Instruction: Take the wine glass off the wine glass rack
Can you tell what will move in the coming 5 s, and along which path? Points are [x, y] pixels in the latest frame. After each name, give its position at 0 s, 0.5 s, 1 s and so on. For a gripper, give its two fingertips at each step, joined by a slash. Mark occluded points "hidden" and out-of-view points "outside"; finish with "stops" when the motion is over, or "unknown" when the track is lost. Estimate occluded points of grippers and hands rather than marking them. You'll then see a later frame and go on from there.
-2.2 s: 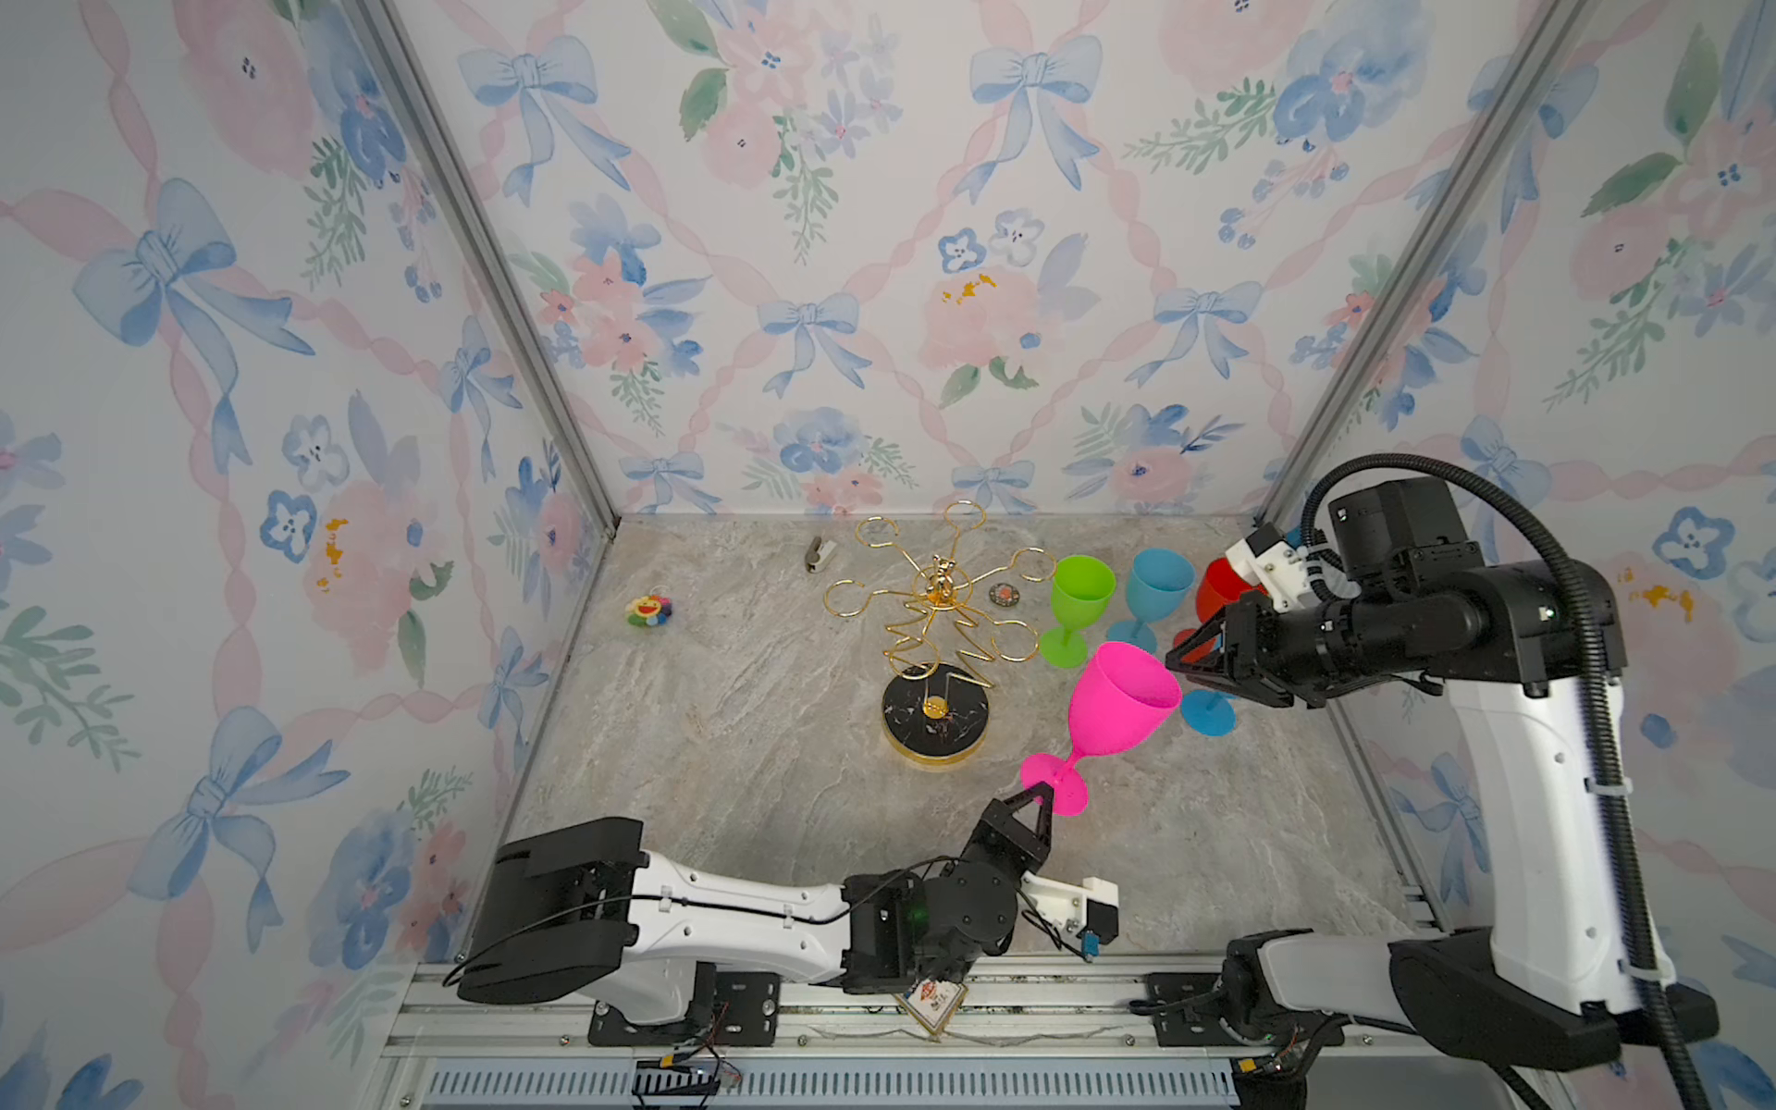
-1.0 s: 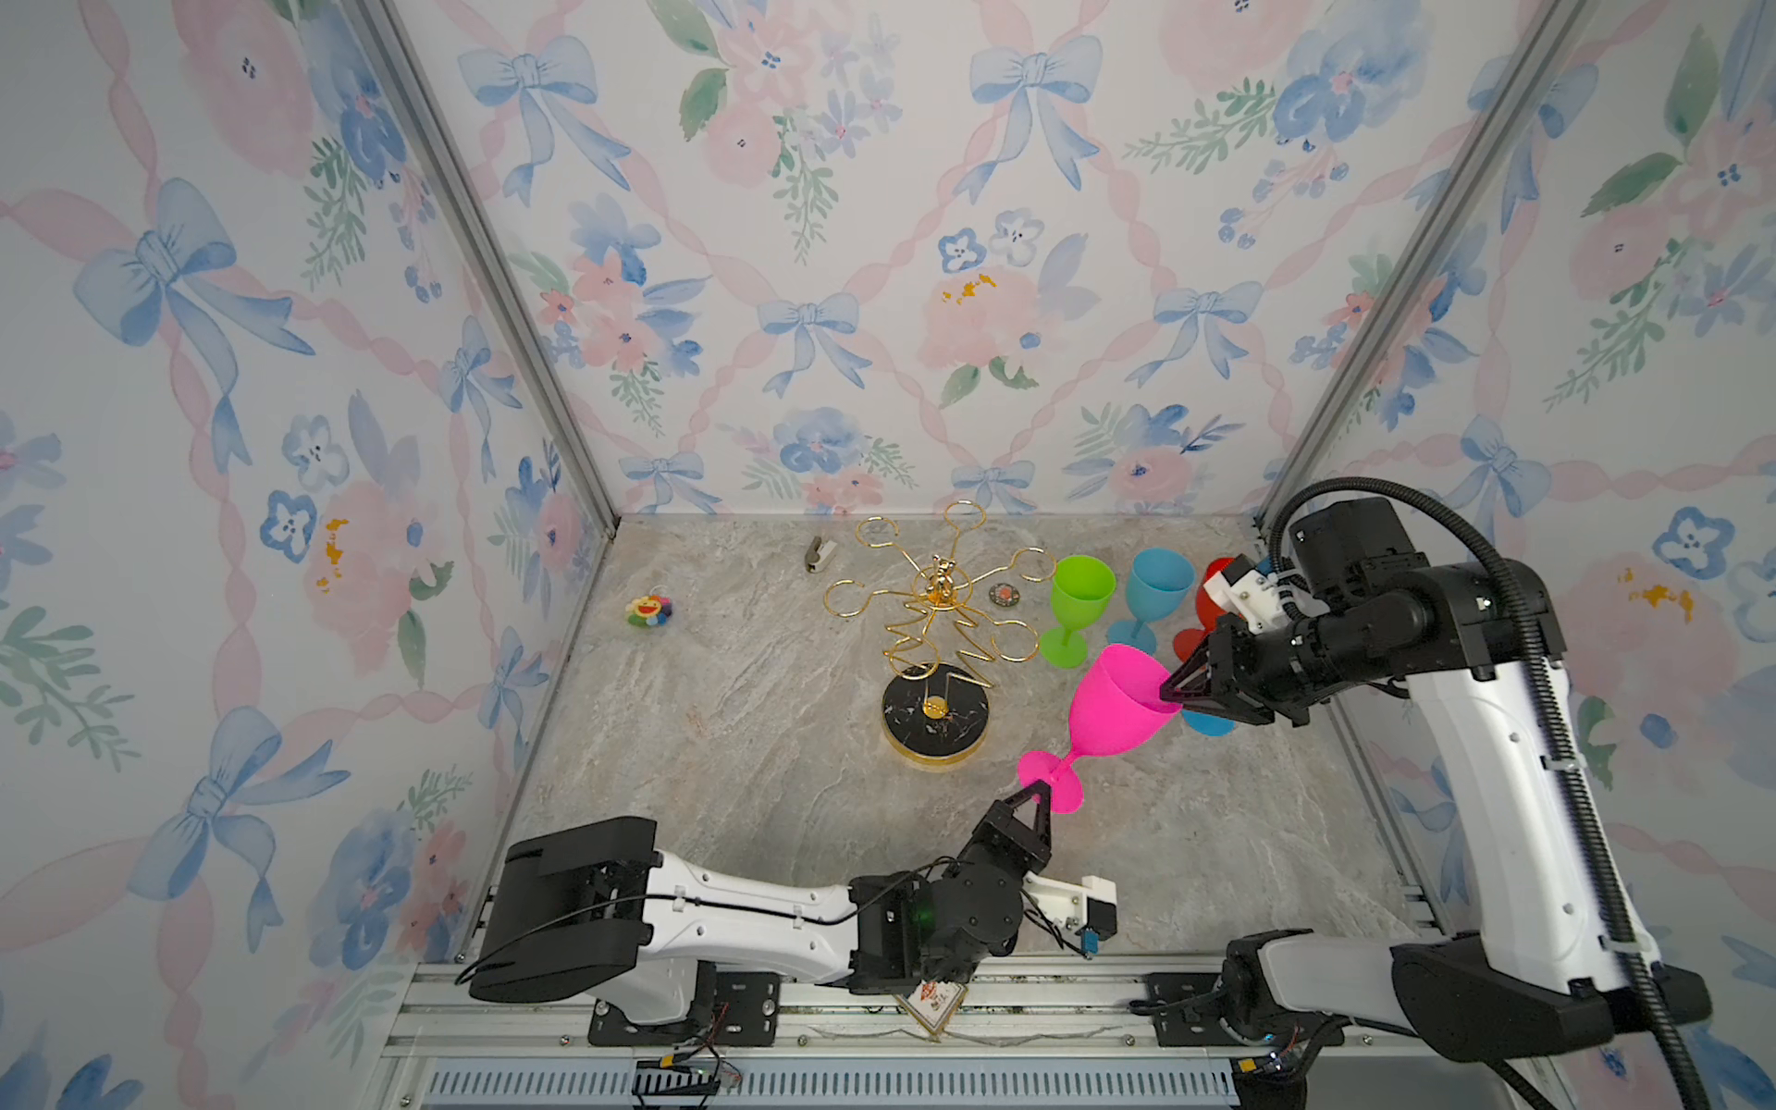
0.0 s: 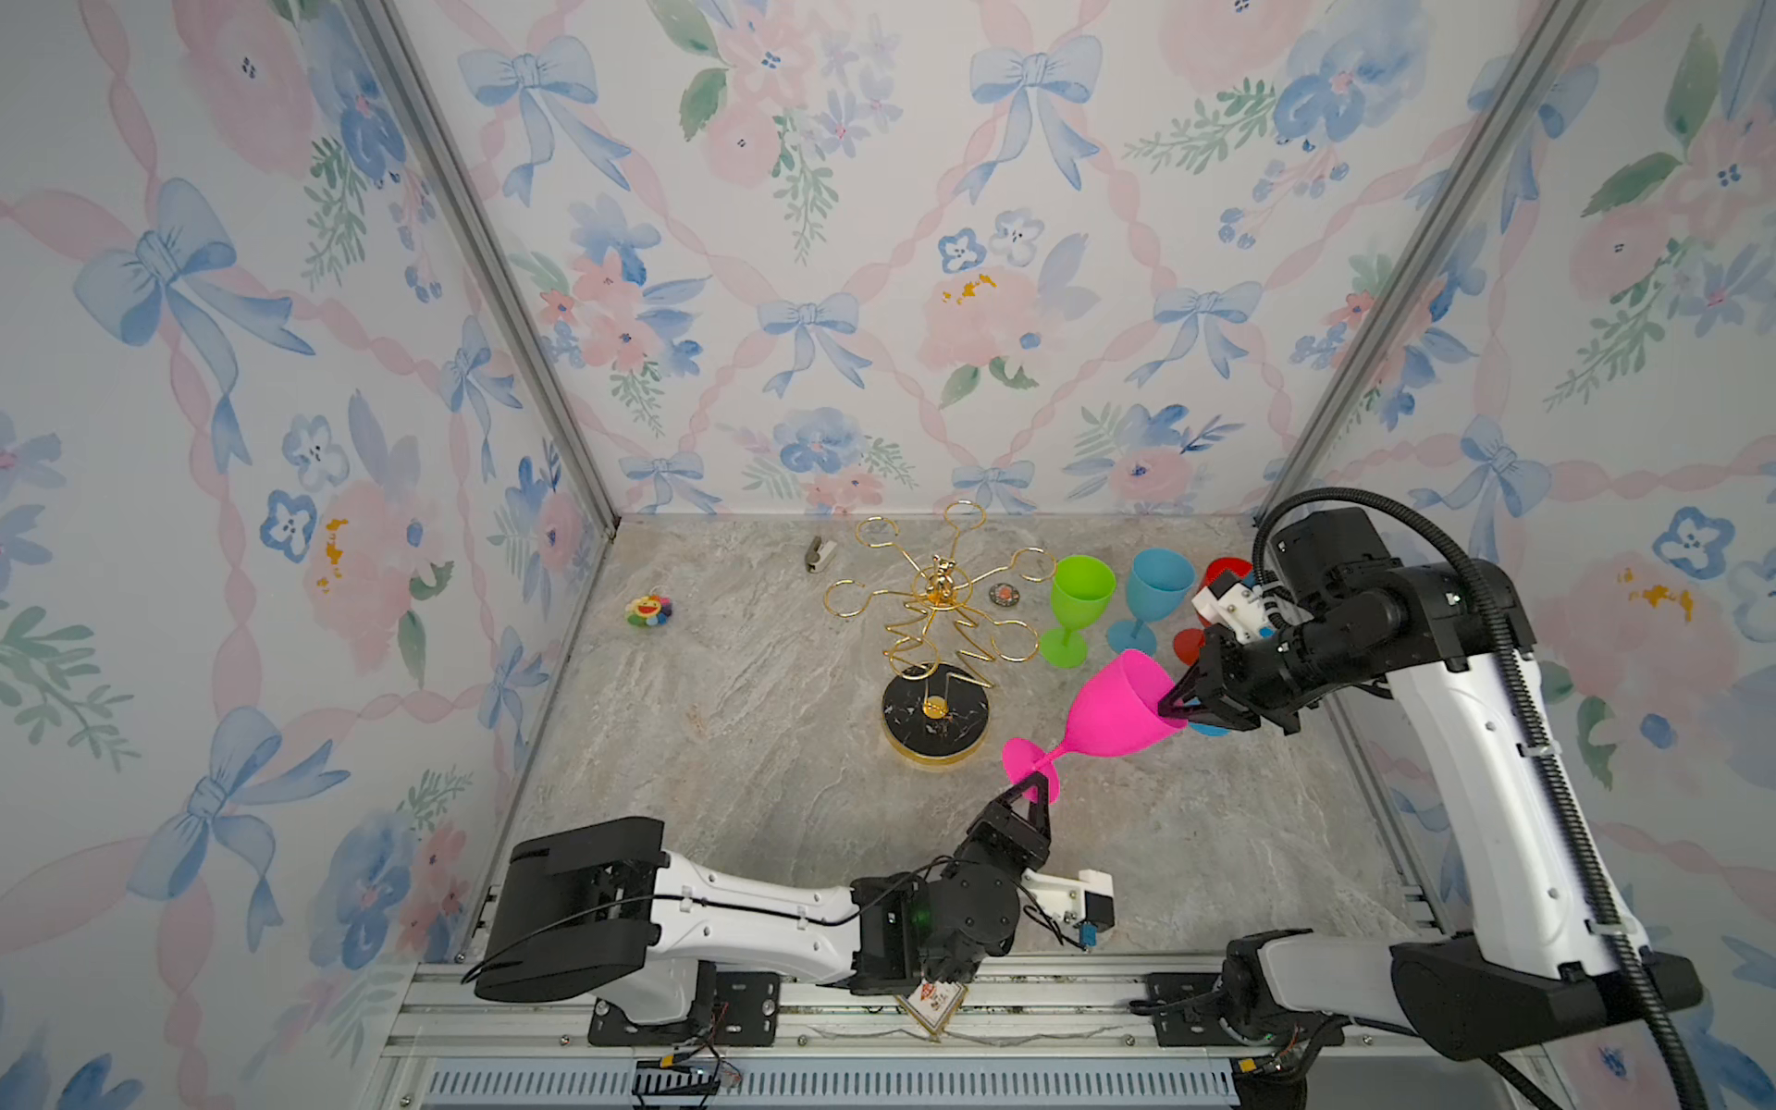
pink wine glass: [1104, 719] [1107, 716] [1142, 693] [1173, 679] [1178, 672] [1168, 663] [1158, 658] [1155, 659] stops
robot's left gripper: [1043, 777]/[1036, 784] [1034, 775]/[1017, 795] [1016, 750]/[1009, 791] [987, 707]/[1025, 762] [926, 677]/[1008, 740] [876, 601]/[967, 647] [810, 550]/[902, 576] [740, 531]/[828, 541] [713, 551]/[797, 554] [703, 569]/[785, 569] [705, 573]/[786, 573]
robot's right gripper: [1160, 708]/[1160, 708] [1158, 707]/[1158, 707] [1196, 683]/[1196, 683] [1239, 662]/[1239, 662] [1229, 650]/[1229, 650] [1221, 641]/[1221, 641] [1205, 637]/[1205, 637] [1194, 635]/[1194, 635] [1203, 640]/[1203, 640] stops

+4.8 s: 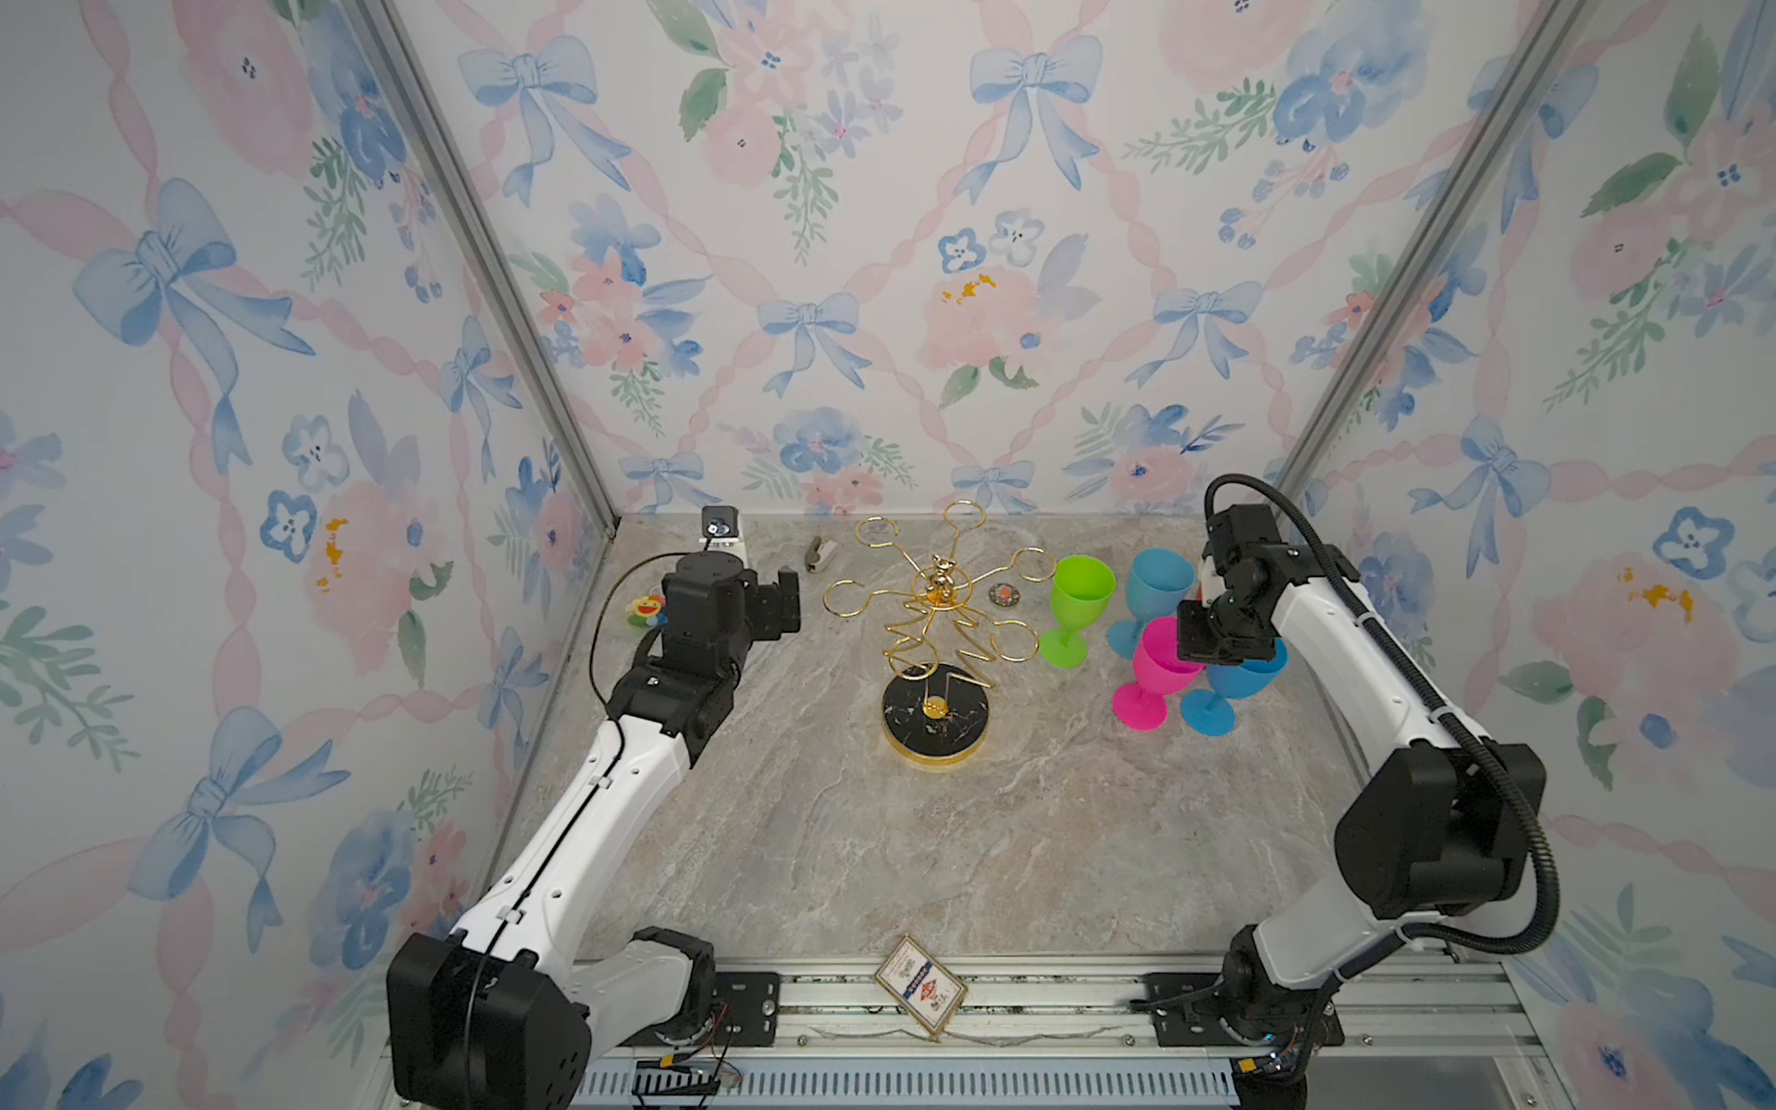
robot's left gripper: [704, 573]/[785, 572] [705, 573]/[786, 572] [707, 572]/[788, 573] [707, 569]/[787, 568] [706, 594]/[784, 591] [692, 640]/[766, 631] [678, 662]/[751, 650] [675, 672]/[748, 659] stops
robot's right gripper: [1204, 646]/[1204, 646] [1200, 648]/[1201, 648] [1192, 649]/[1209, 650] [1197, 619]/[1239, 623] [1201, 622]/[1271, 627] [1193, 641]/[1271, 646] [1158, 677]/[1231, 677] [1146, 677]/[1216, 676] [1140, 675]/[1208, 674] stops

